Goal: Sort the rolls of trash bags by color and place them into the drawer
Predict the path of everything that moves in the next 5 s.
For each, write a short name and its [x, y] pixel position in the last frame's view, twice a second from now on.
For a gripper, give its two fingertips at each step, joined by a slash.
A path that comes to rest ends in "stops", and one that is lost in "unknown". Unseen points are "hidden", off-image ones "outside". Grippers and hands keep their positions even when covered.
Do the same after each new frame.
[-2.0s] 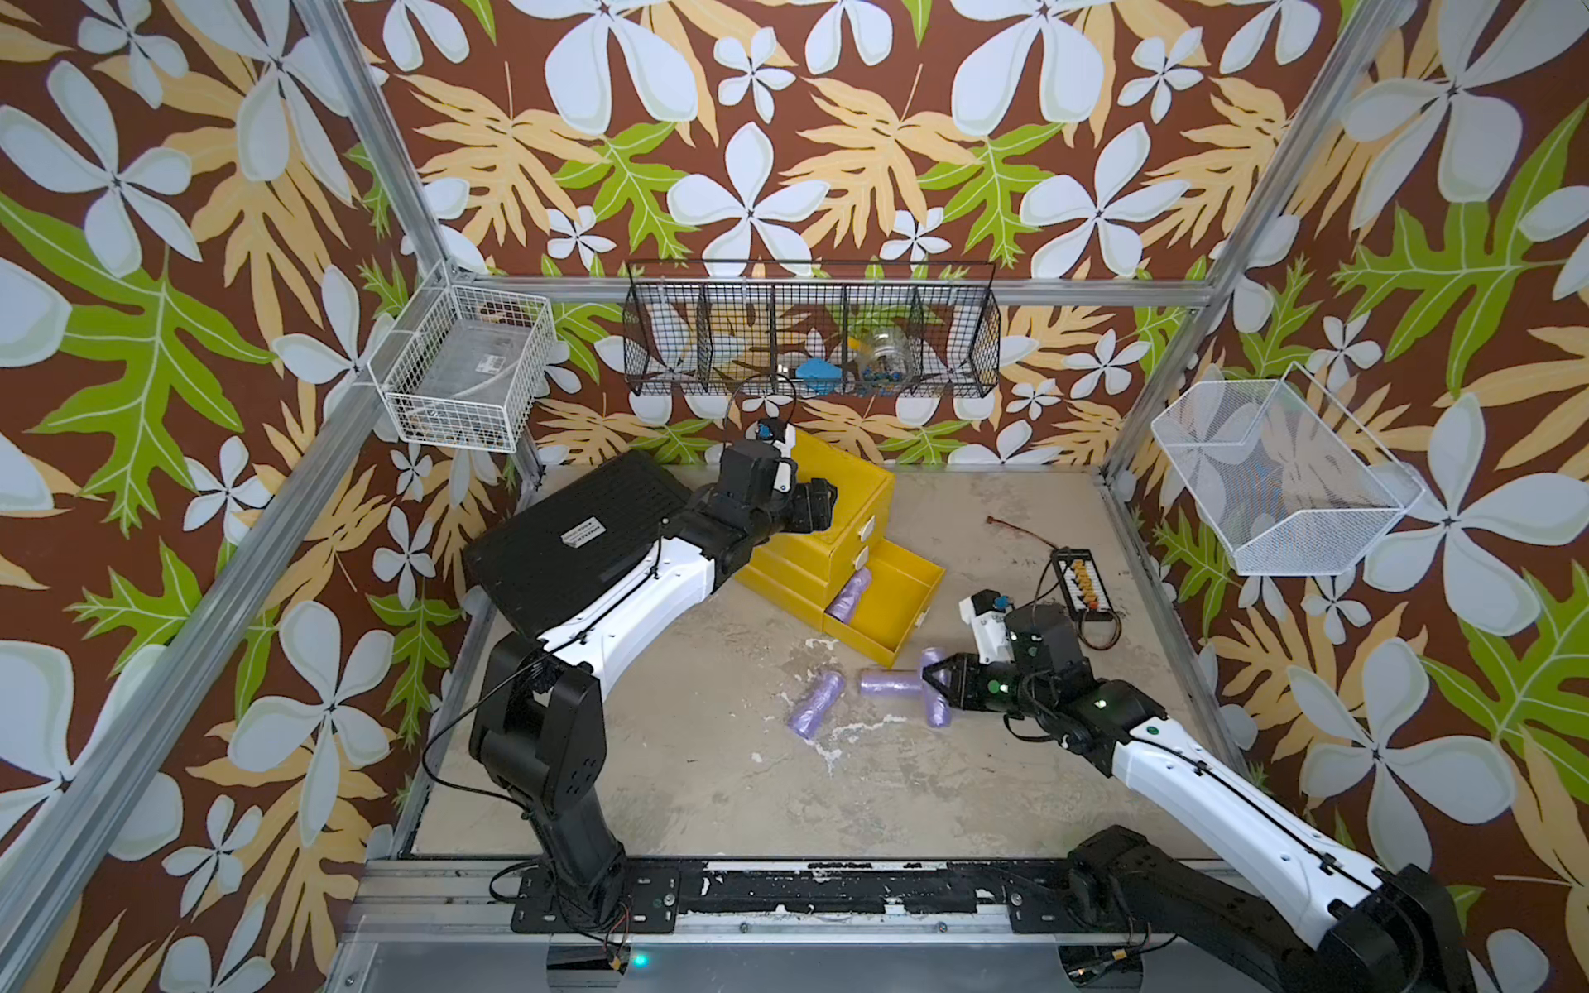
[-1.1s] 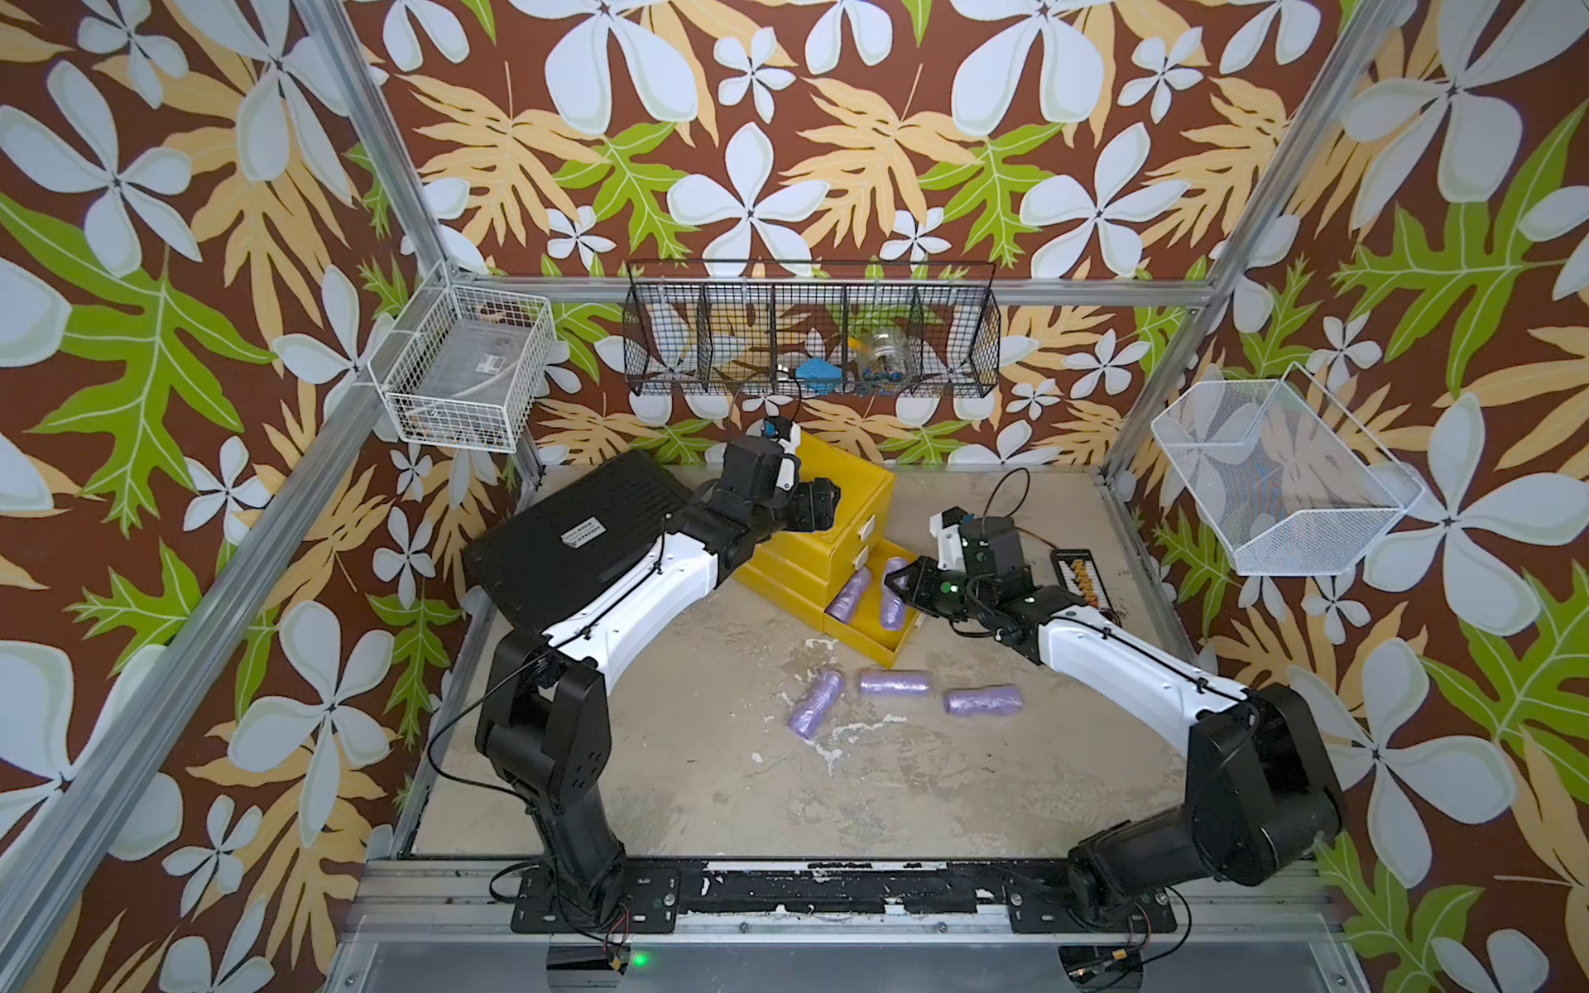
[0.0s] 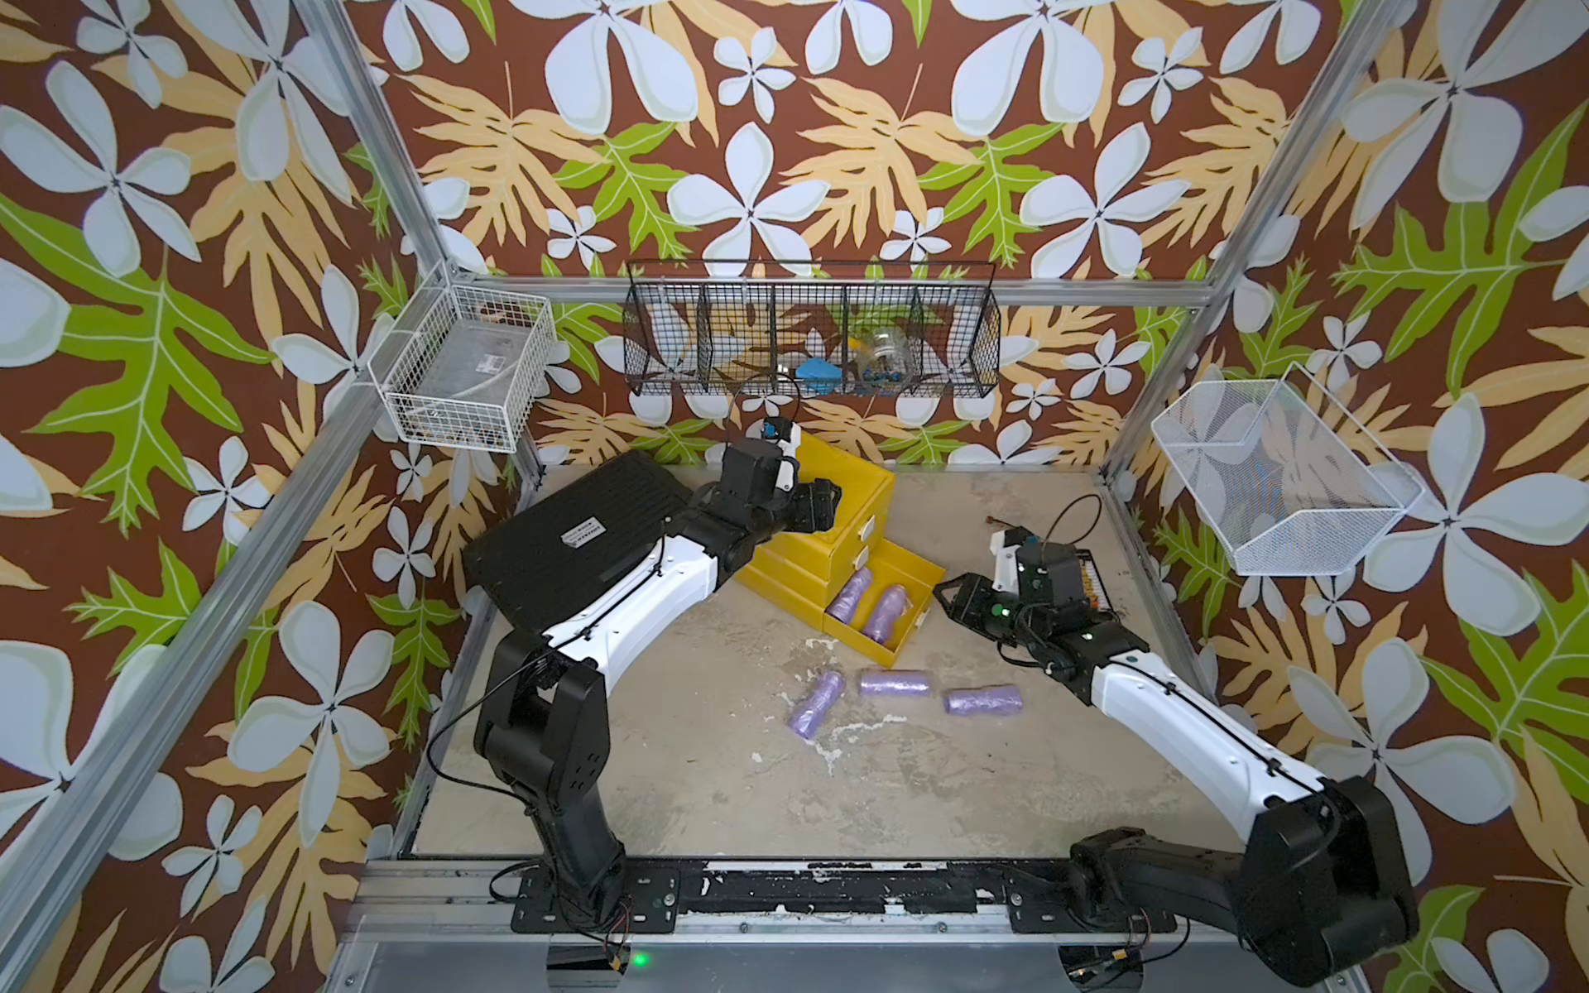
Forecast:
purple trash bag roll: [983, 700] [983, 700] [983, 700] [978, 698] [971, 648] [924, 588] [912, 601] [901, 613] stops
robot's left gripper: [796, 495]/[841, 496] [794, 496]/[839, 497] [794, 496]/[839, 497] [795, 495]/[840, 496] [795, 495]/[839, 496] [794, 496]/[839, 496] [794, 496]/[839, 497] [791, 500]/[837, 499] [754, 543]/[804, 542] [722, 607]/[772, 603] [719, 607]/[770, 602]
robot's right gripper: [934, 589]/[952, 598] [970, 653]/[998, 682] [975, 679]/[1001, 712] [975, 682]/[993, 705] [972, 637]/[975, 641] [925, 579]/[929, 583] [890, 579]/[902, 591] [896, 573]/[910, 584] [848, 648]/[868, 655] [809, 710]/[833, 717] [794, 695]/[817, 704]

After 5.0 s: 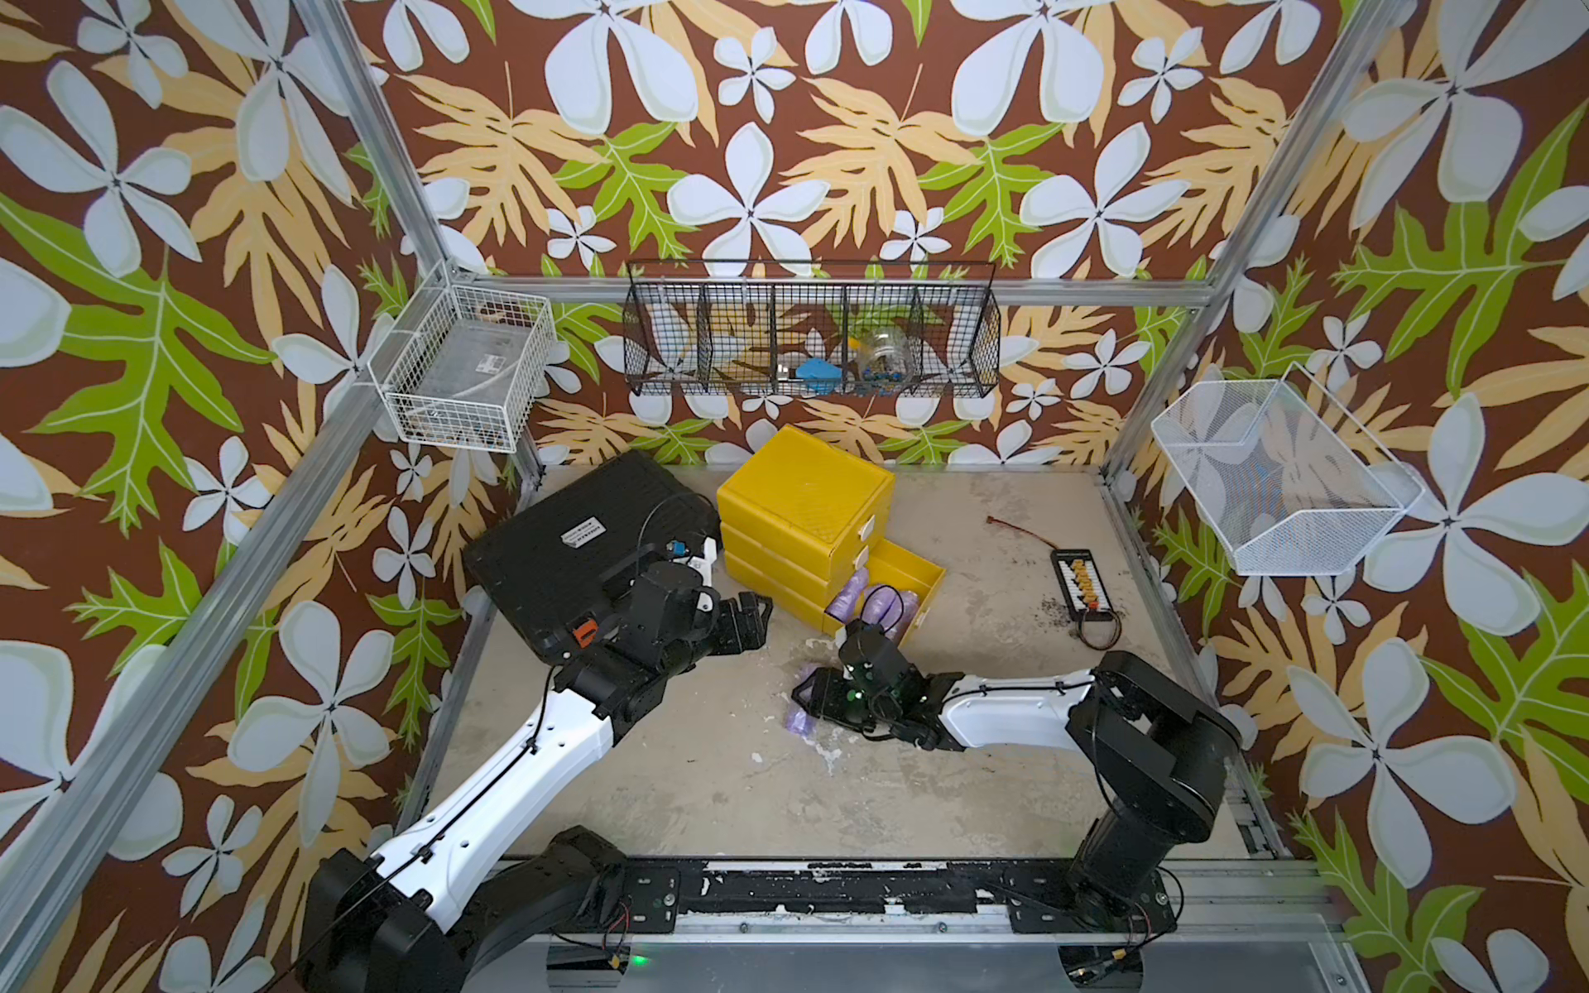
purple trash bag roll: [812, 700] [802, 683] [896, 593] [881, 588] [867, 599] stops
robot's left gripper: [719, 607]/[770, 602] [739, 555]/[789, 552] [782, 492]/[830, 489] [795, 495]/[841, 494] [796, 496]/[841, 495] [794, 497]/[840, 497] [770, 530]/[817, 528] [756, 561]/[802, 556] [757, 559]/[803, 554] [759, 559]/[804, 555] [771, 518]/[818, 515]
robot's right gripper: [794, 695]/[817, 704] [807, 683]/[809, 684] [901, 597]/[903, 599] [888, 585]/[889, 587] [872, 577]/[883, 590] [905, 580]/[918, 590] [919, 663]/[933, 680] [905, 680]/[918, 701] [904, 675]/[915, 697] [907, 684]/[907, 685] [916, 654]/[917, 656]

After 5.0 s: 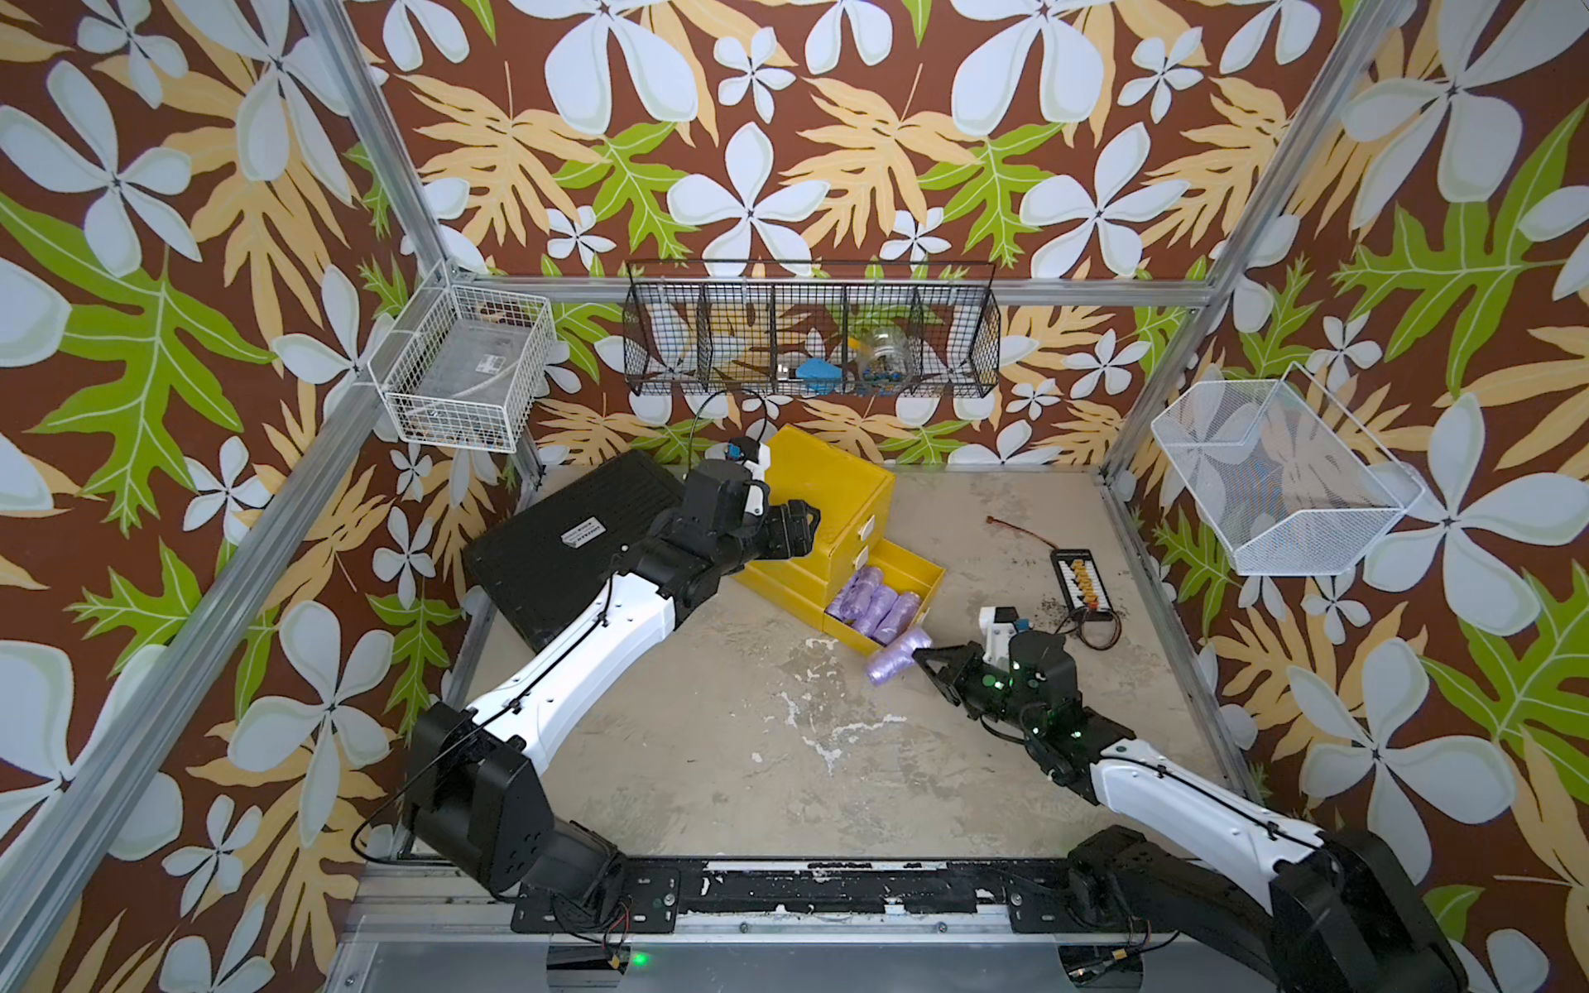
purple trash bag roll: [899, 653] [883, 574] [877, 587] [876, 588] [876, 588] [857, 581] hidden hidden hidden hidden hidden
yellow drawer: [876, 598] [876, 598] [876, 598] [876, 598] [876, 598] [850, 585] [820, 571] stops
robot's left gripper: [771, 518]/[818, 515] [789, 496]/[836, 495] [790, 498]/[836, 498] [790, 499]/[835, 499] [792, 498]/[837, 499] [795, 498]/[839, 500] [795, 498]/[839, 500] [794, 499]/[839, 500] [726, 518]/[790, 521] [670, 559]/[739, 569] [617, 609]/[684, 608]
robot's right gripper: [916, 654]/[917, 655] [902, 565]/[903, 566] [886, 568]/[902, 580] [931, 585]/[940, 590] [932, 624]/[938, 627] [893, 601]/[898, 604] [857, 586]/[862, 591] [853, 583]/[857, 589] [925, 573]/[941, 577] [980, 540]/[1046, 545] [1018, 572]/[1085, 581]

